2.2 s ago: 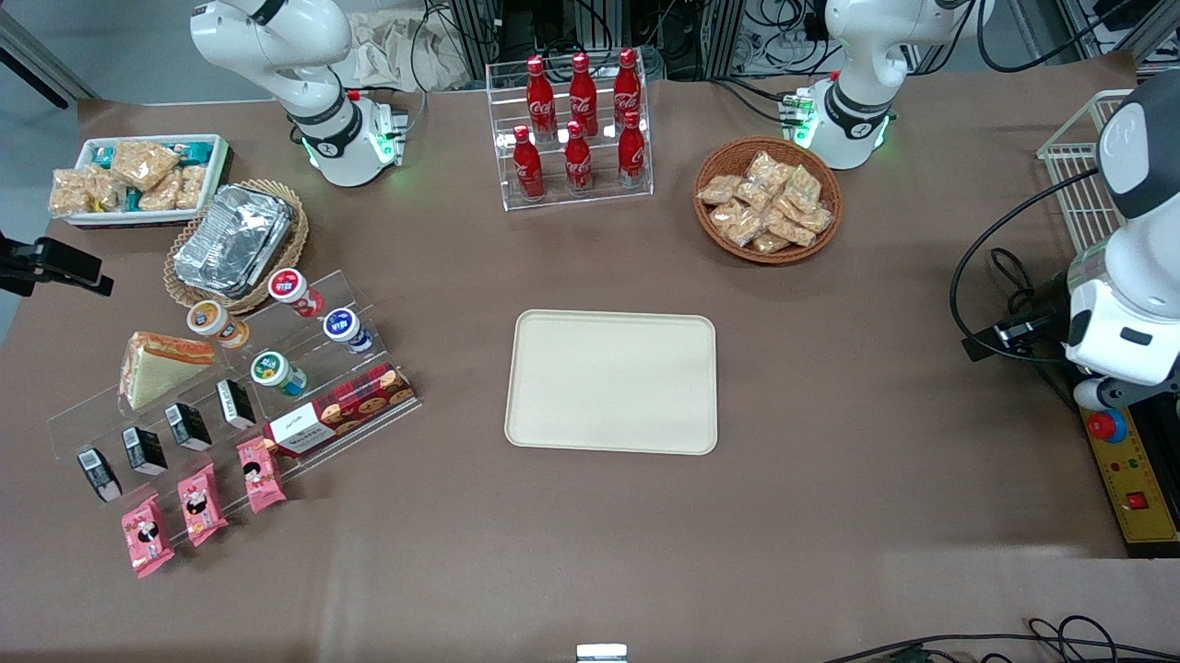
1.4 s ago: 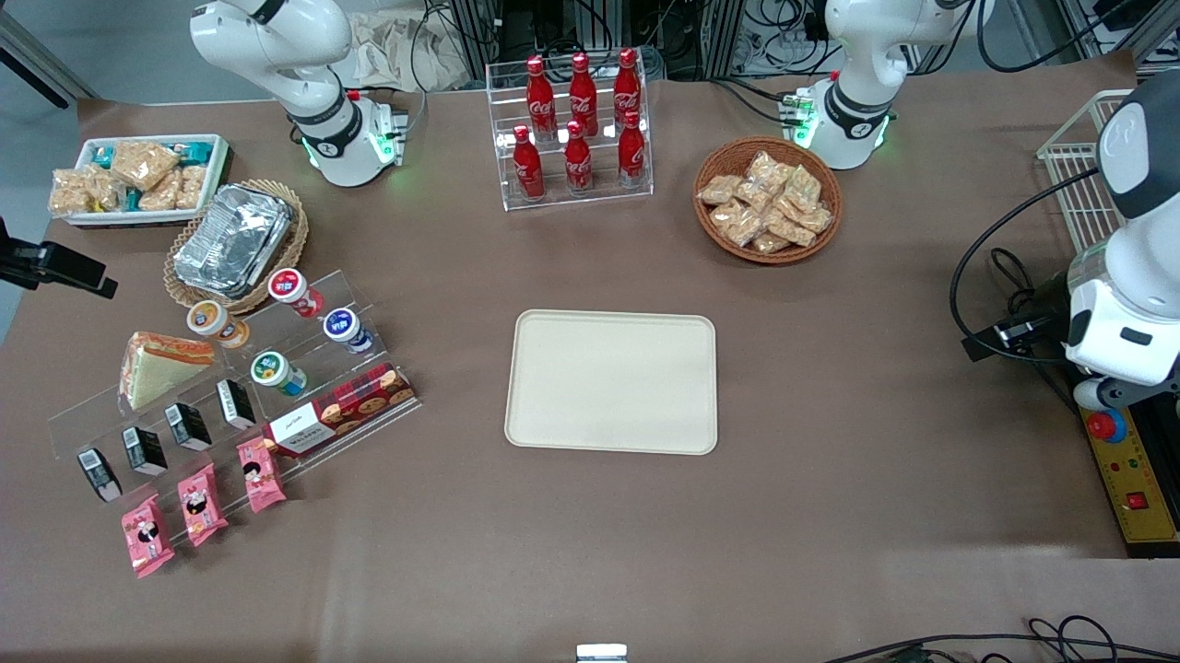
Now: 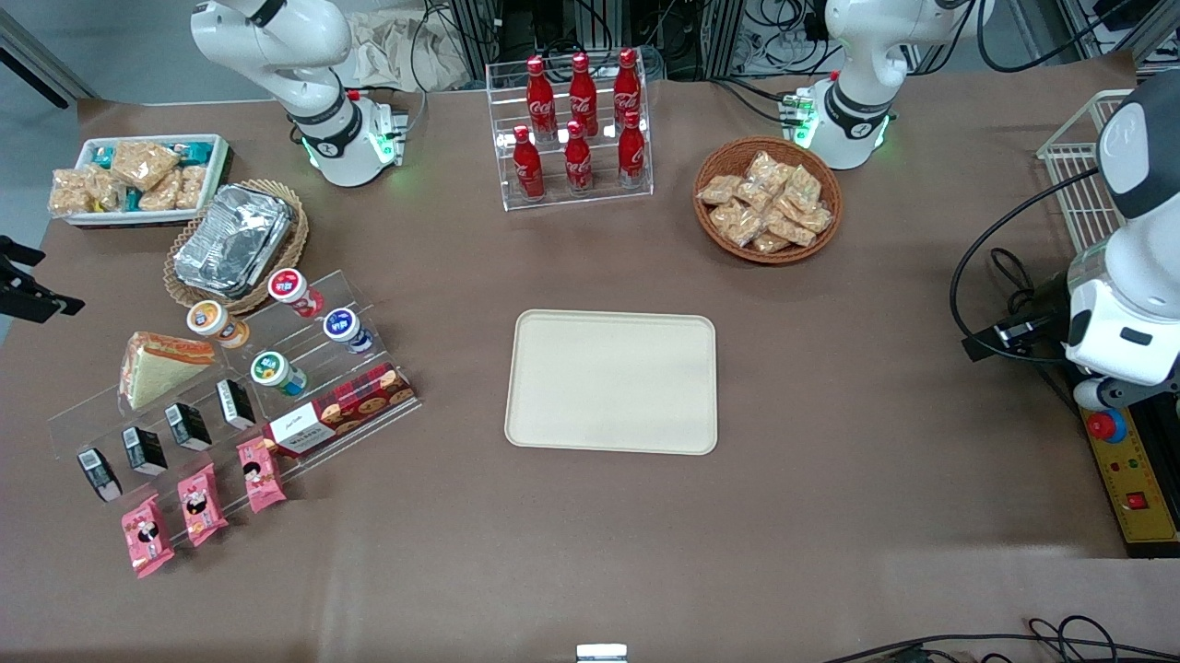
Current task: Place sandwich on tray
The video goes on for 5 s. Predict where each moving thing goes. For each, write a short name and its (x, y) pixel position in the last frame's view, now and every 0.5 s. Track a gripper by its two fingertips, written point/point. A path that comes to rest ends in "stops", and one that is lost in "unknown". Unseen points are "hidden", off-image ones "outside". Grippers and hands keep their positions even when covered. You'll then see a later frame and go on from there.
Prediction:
wrapped triangular sandwich: (160, 365) (160, 365) (160, 365) (160, 365) (160, 365) (160, 365) (159, 365) (156, 365) (125, 354) (98, 341) (120, 342)
gripper: (45, 263)/(80, 308) (60, 283)/(74, 337) (100, 311)/(103, 365) (132, 319)/(135, 370) (145, 323)/(147, 373) (148, 334)/(149, 382) (146, 349)/(148, 384) (142, 360)/(142, 377) (110, 354)/(110, 364) (71, 333)/(73, 342) (100, 340)/(105, 348)

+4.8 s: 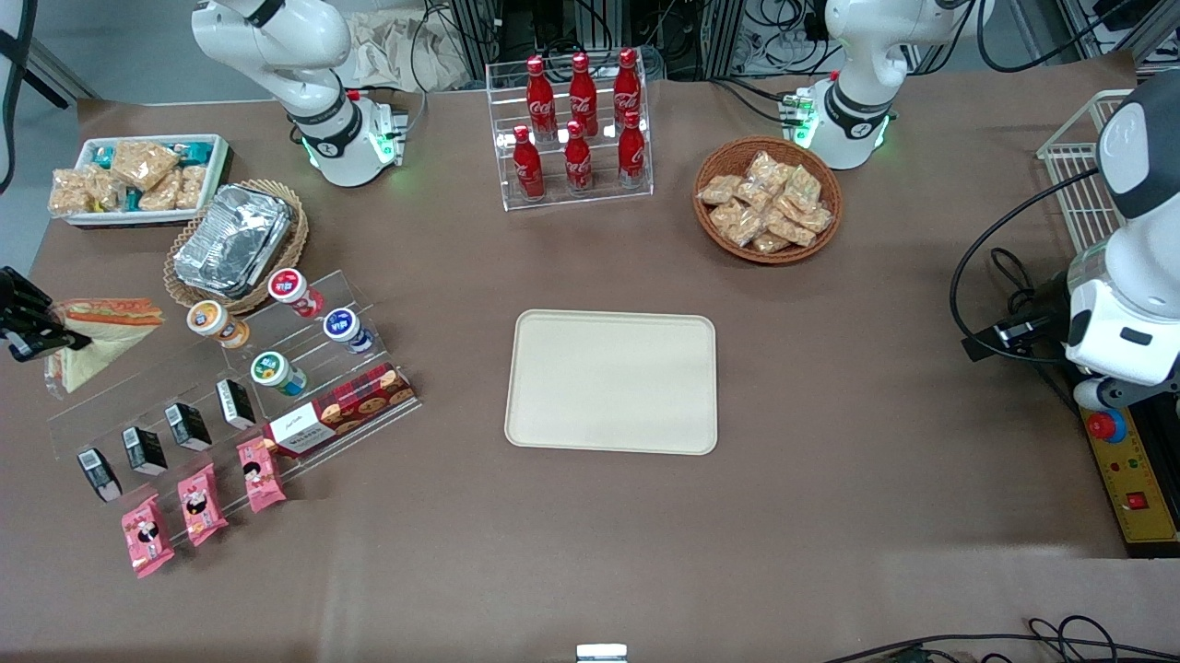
wrapped triangular sandwich: (98, 339) (143, 345) (234, 345) (334, 354) (422, 370) (490, 370) (556, 366) (603, 382) (609, 395) (605, 405) (606, 414)
gripper: (84, 336)/(88, 345) (125, 342)/(132, 349) (216, 341)/(226, 344) (335, 344)/(346, 346) (406, 344)/(417, 342) (468, 351)/(478, 345) (540, 355)/(547, 348) (602, 379)/(606, 371) (611, 394)/(614, 386) (601, 401)/(604, 393) (604, 412)/(606, 404)

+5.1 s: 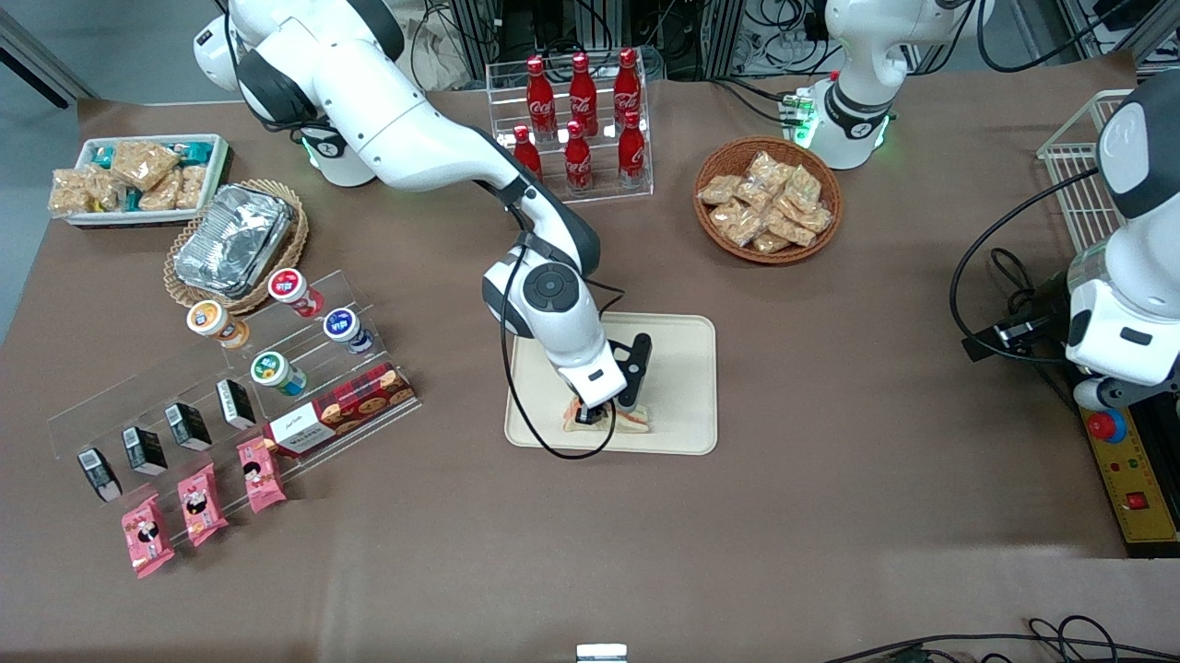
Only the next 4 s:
gripper: (605, 413)/(607, 405) (607, 417)/(610, 408) (595, 440)/(608, 402) (585, 448)/(604, 400) (470, 438)/(507, 389) (258, 455)/(315, 418) (129, 387)/(198, 374) (85, 297)/(151, 293) unknown

